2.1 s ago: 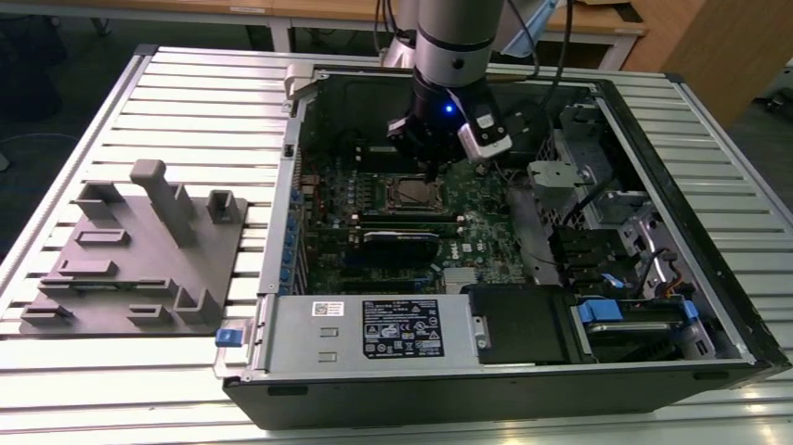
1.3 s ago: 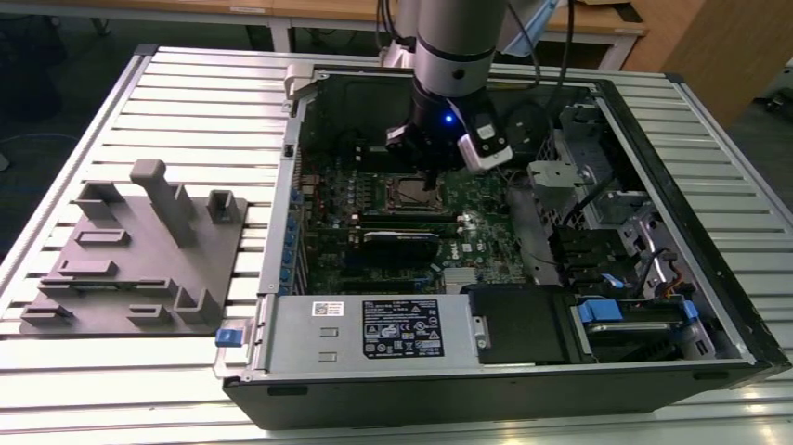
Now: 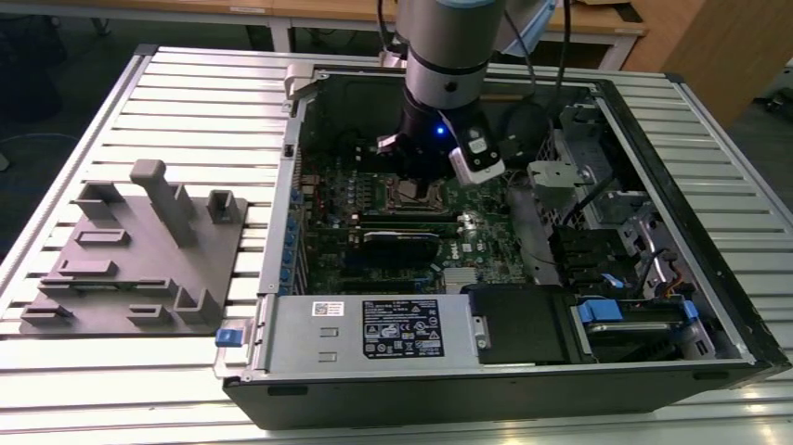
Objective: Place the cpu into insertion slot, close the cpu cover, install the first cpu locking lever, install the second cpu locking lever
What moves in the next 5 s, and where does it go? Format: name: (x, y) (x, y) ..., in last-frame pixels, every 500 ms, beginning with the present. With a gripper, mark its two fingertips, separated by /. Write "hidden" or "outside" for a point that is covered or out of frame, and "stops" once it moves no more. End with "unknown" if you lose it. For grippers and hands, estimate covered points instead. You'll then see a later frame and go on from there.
gripper: (420, 201)/(419, 201) (417, 201)/(416, 201) (412, 201)/(412, 201) (411, 200)/(410, 200) (411, 200)/(410, 200) (411, 200)/(410, 200) (408, 200)/(408, 200) (403, 200)/(403, 200) stops

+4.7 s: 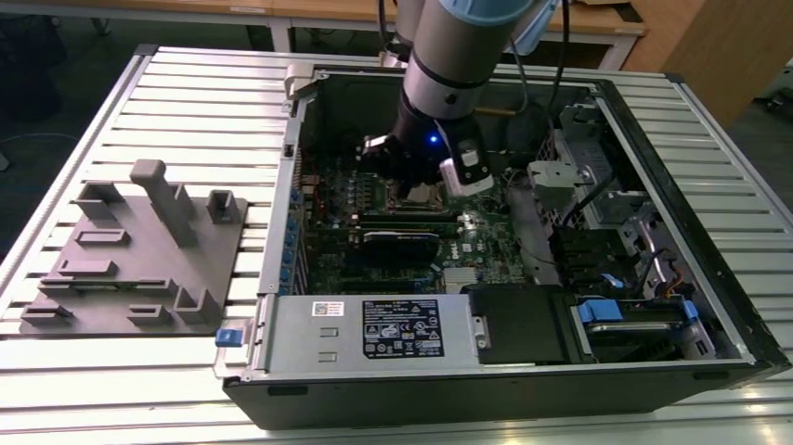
gripper: (402, 203)/(402, 203) (400, 206)/(399, 206) (398, 208)/(398, 208) (396, 208)/(396, 208) (394, 210)/(394, 210) stops

